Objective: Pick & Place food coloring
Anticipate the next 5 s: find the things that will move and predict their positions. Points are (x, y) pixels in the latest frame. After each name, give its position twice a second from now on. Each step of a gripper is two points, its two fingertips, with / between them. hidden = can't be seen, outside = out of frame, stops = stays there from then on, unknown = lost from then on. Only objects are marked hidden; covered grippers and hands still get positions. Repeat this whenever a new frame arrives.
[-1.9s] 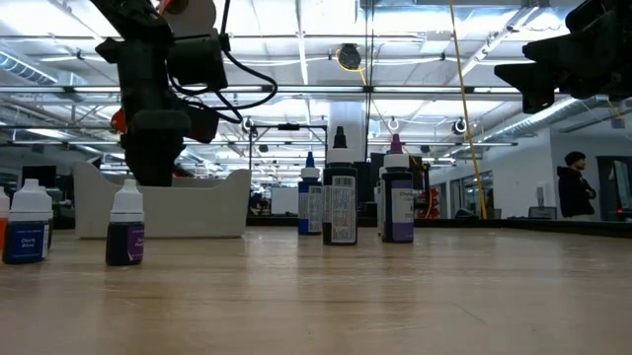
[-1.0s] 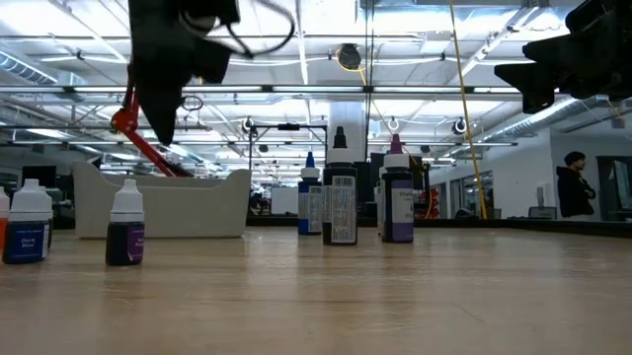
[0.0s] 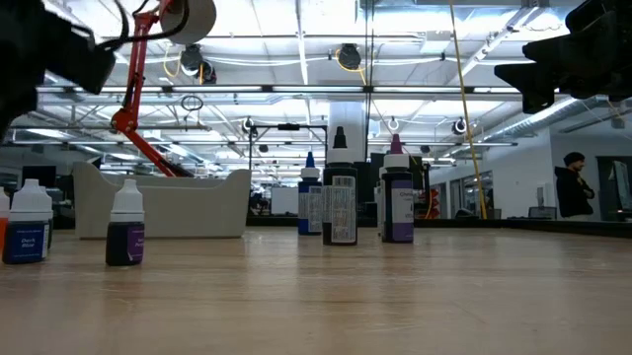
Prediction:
robot's left gripper: outside outside/(1, 197) outside (5, 214)/(1, 214) (8, 213)/(3, 214) (6, 214)/(2, 214) (0, 214)/outside outside (4, 226)/outside outside outside

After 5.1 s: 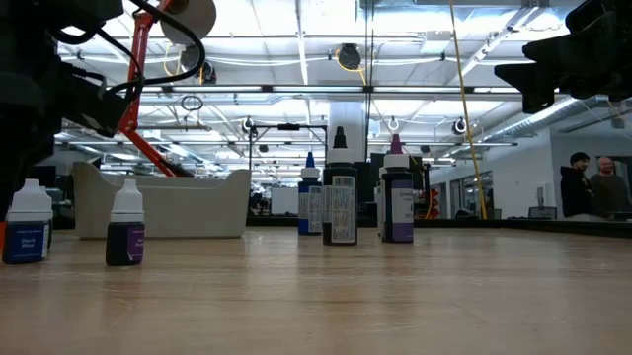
small orange food coloring bottle: (1, 223) (34, 187) (117, 97) hidden hidden hidden hidden hidden hidden hidden hidden
robot's left gripper: outside outside (121, 100)/(121, 100) (140, 166)/(141, 166) (112, 204)/(113, 205) (114, 214)/(115, 215) (116, 214)/(117, 215) (112, 214)/(115, 216) (123, 207)/(128, 207) (127, 173)/(129, 172) (136, 144)/(129, 133)

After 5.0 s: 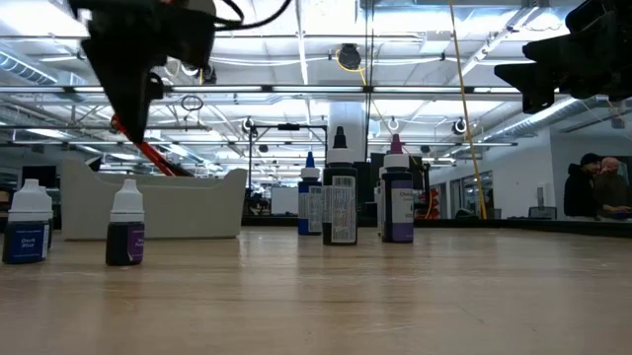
robot's left gripper: (136, 144)/(129, 133) (93, 127)/(80, 113) (59, 171)/(55, 167) (60, 196)/(56, 198) outside outside outside outside outside outside (56, 125)/(52, 126)

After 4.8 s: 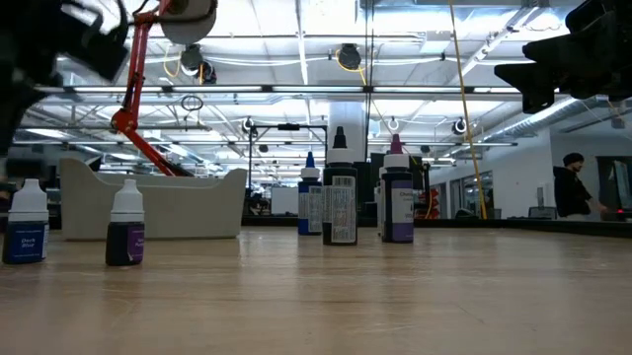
small dark bottle with white cap: (14, 168) (143, 84) (181, 88) (219, 93) (249, 98) (250, 99) (255, 96) (256, 96) (256, 96) stops
robot's left gripper: outside (130, 90)/(127, 90) (185, 94)/(183, 95) (239, 94)/(237, 95) (242, 104)/(240, 105) (243, 104)/(241, 105) (249, 103)/(246, 103) stops
robot's right gripper: (517, 57)/(495, 72) (517, 58)/(496, 72) (520, 16)/(498, 39) (511, 2)/(494, 28) (449, 70)/(449, 86) (321, 44)/(325, 57) (267, 91)/(277, 97) (261, 89)/(269, 98) (260, 100)/(268, 107) stops

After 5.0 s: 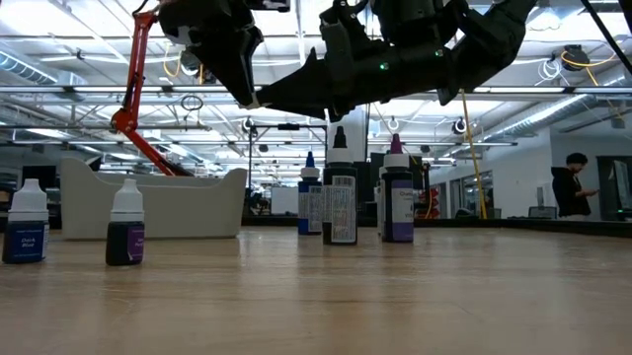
small dark bottle with white cap: (261, 97) (263, 106) (268, 72) (264, 56) (264, 54) (265, 54) (266, 54) (237, 70) (190, 145) hidden hidden
robot's left gripper: (253, 104)/(251, 104) (253, 89)/(249, 90) (243, 60)/(243, 57) (247, 58)/(245, 50) (260, 59)/(258, 50) (261, 53)/(258, 46) (262, 54)/(261, 50) (237, 68)/(237, 66) (181, 143)/(180, 142) (159, 187)/(159, 187) (138, 188)/(138, 188)
robot's right gripper: (262, 101)/(265, 105) (265, 111)/(266, 111) (269, 71)/(270, 72) (266, 55)/(267, 56) (266, 56)/(267, 57) (266, 56)/(267, 57) (266, 56)/(267, 58) (263, 56)/(269, 67) (263, 65)/(269, 76) (263, 69)/(269, 80) (264, 73)/(269, 83)

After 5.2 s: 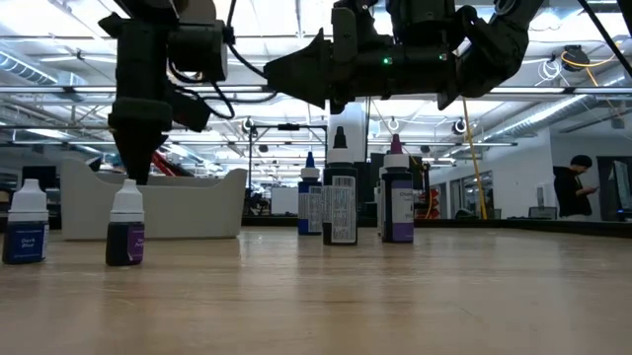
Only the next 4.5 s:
robot's left gripper: (140, 194)/(140, 194) (136, 212)/(135, 213) (139, 213)/(138, 215) (139, 214)/(138, 215) (139, 214)/(138, 215) (138, 215)/(137, 217) (136, 213)/(133, 217) (170, 180)/(169, 178) (212, 63)/(206, 48) (162, 57)/(140, 30)
robot's right gripper: (264, 73)/(269, 83) (264, 73)/(269, 83) (264, 74)/(269, 84) (264, 74)/(269, 84) (264, 74)/(269, 84) (264, 74)/(269, 84) (264, 74)/(269, 84) (264, 74)/(269, 84) (263, 70)/(264, 83) (236, 53)/(238, 66)

